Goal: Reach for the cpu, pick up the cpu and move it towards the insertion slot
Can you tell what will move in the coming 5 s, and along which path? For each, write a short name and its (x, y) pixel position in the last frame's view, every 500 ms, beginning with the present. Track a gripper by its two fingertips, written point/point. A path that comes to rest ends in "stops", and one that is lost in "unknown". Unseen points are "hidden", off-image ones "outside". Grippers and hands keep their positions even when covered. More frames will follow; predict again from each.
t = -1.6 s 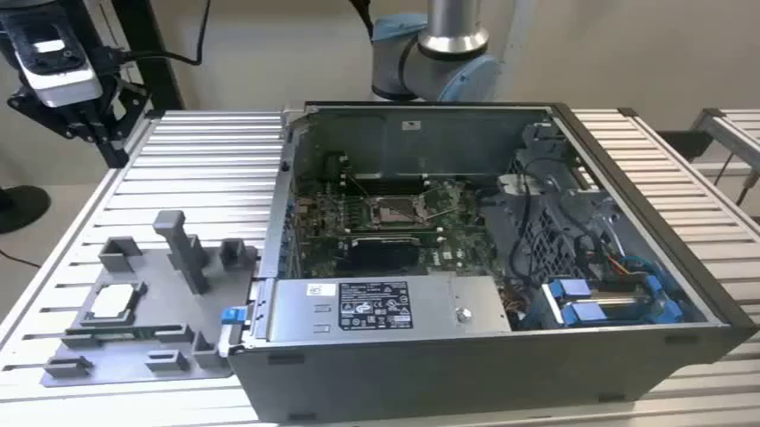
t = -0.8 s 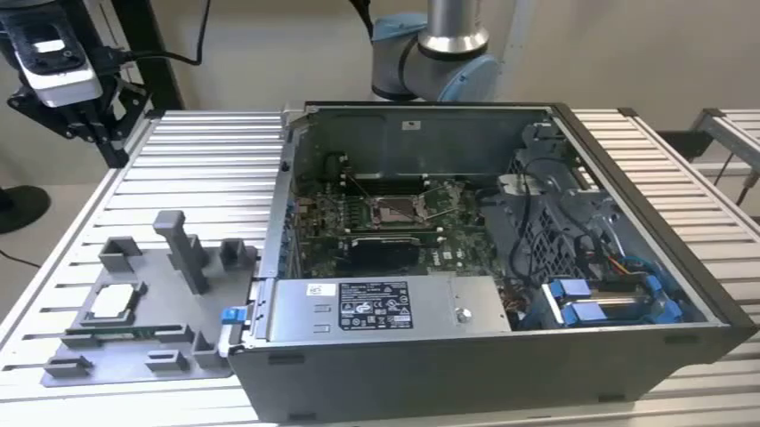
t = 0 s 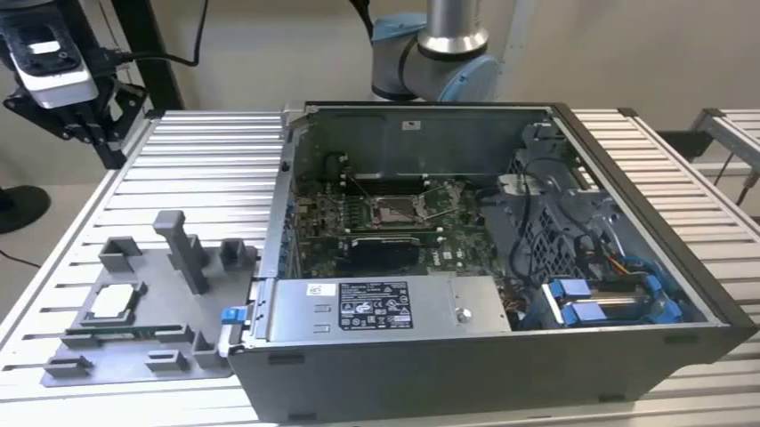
gripper: (114, 160)/(114, 160) (103, 163)/(103, 163) (92, 168)/(92, 168) (83, 173)/(83, 173) (74, 178)/(74, 178) (73, 178)/(73, 178) (110, 169)/(24, 170) stops

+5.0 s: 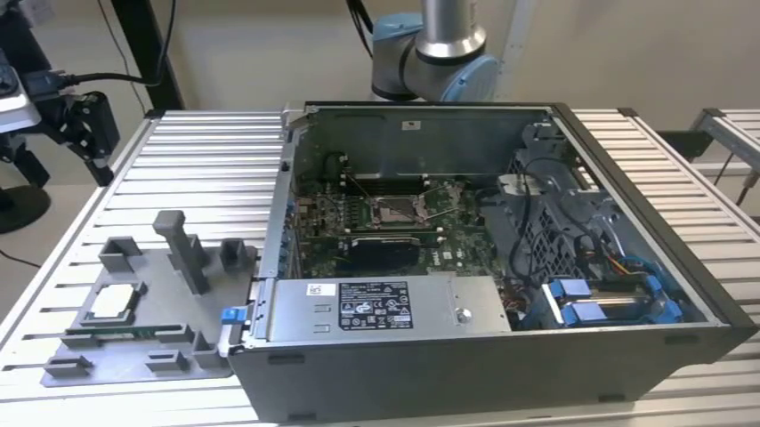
gripper: (109, 171)/(24, 172) (110, 177)/(25, 178) (111, 184)/(27, 185) (112, 190)/(28, 191) (114, 194)/(30, 196) (116, 199)/(33, 200) (116, 206)/(34, 207) (114, 211)/(32, 213) (114, 215)/(33, 217) (115, 220)/(35, 222) (117, 226)/(38, 228)

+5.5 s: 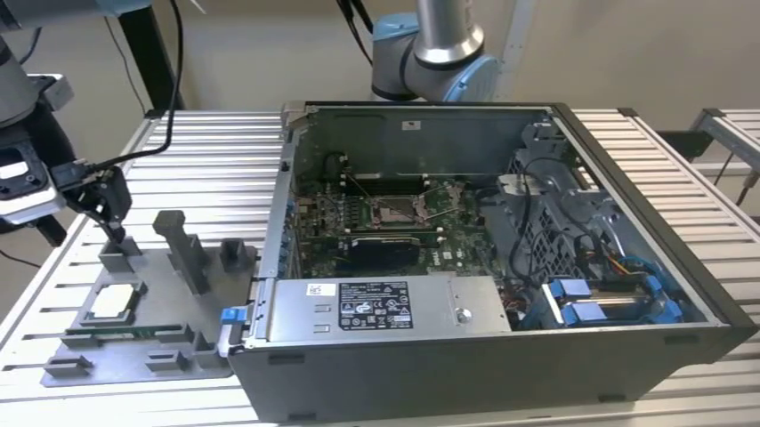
gripper: (119, 230)/(41, 232) (122, 234)/(44, 236) (124, 238)/(47, 240) (125, 243)/(49, 245) (126, 250)/(51, 252) (127, 256)/(52, 259) (129, 261)/(54, 264) (130, 265)/(56, 268) (131, 271)/(58, 273) (133, 276)/(60, 278) (134, 280)/(62, 283)

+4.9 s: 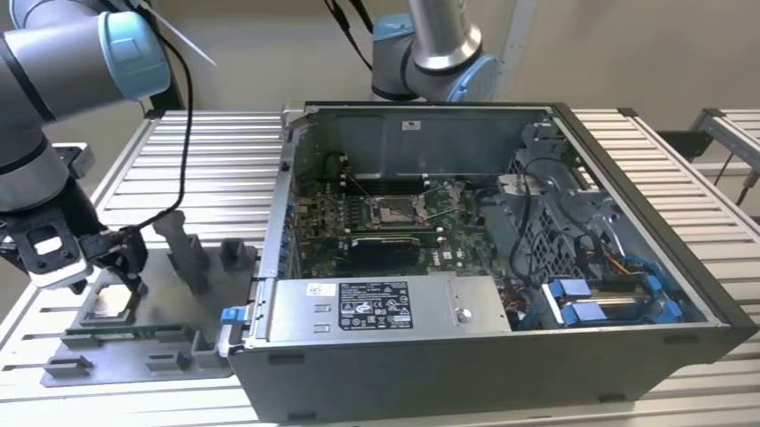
gripper: (134, 279)/(62, 282) (135, 283)/(64, 286) (136, 286)/(65, 289) (136, 290)/(65, 293) stops

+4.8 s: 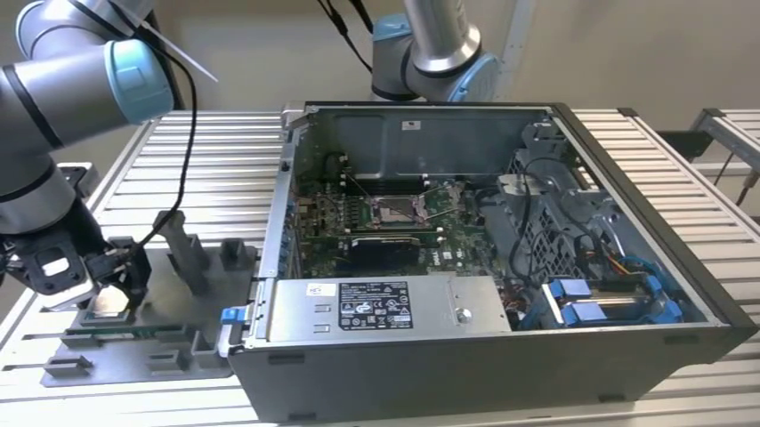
silver square CPU: (113, 300) (113, 300) (113, 300) (113, 300) (113, 300) (113, 300) (105, 293) (95, 283) (86, 275) (79, 266) (73, 258)
gripper: (137, 294)/(66, 297) (137, 295)/(67, 298) (137, 294)/(67, 298) (137, 294)/(66, 298) (106, 301)/(106, 301) (106, 301)/(106, 301) (102, 295)/(102, 295) (95, 285)/(95, 285) (87, 275)/(87, 275) (81, 266)/(81, 266) (76, 260)/(76, 260)

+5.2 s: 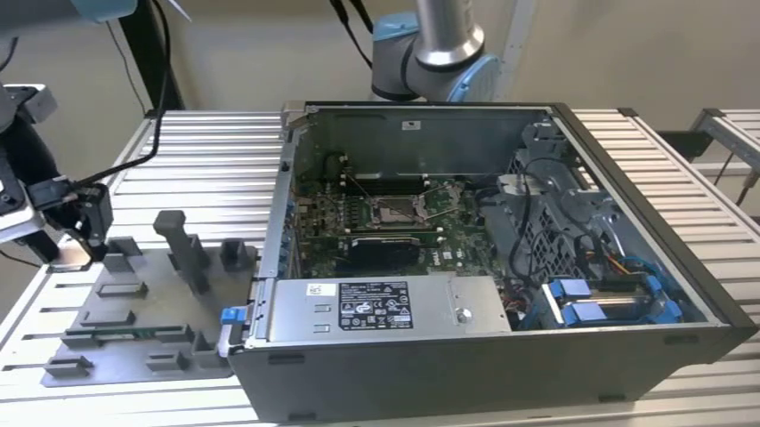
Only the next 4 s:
silver square CPU: (70, 255) (60, 243) (51, 231) (36, 211) (24, 196) (13, 180) (4, 162) (0, 148) hidden
gripper: (73, 255)/(73, 255) (64, 242)/(64, 242) (54, 229)/(54, 229) (43, 214)/(43, 214) (32, 199)/(32, 199) (20, 182)/(20, 182) (8, 166)/(8, 166) outside outside

